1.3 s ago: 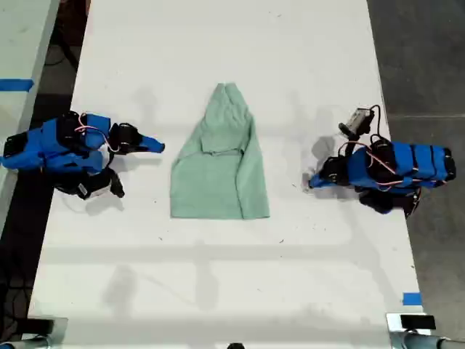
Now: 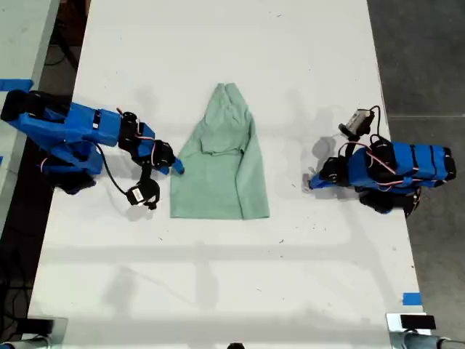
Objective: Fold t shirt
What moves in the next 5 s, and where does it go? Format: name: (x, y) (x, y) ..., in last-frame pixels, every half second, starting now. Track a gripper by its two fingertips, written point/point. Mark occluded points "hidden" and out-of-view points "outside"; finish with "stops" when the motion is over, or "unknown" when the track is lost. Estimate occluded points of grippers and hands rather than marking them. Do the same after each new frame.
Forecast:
robot's left gripper: (178, 172)/(185, 172) (180, 180)/(183, 180) (194, 172)/(194, 172) (224, 169)/(227, 169) (229, 158)/(230, 158) (176, 143)/(176, 143) (166, 155)/(166, 155) stops

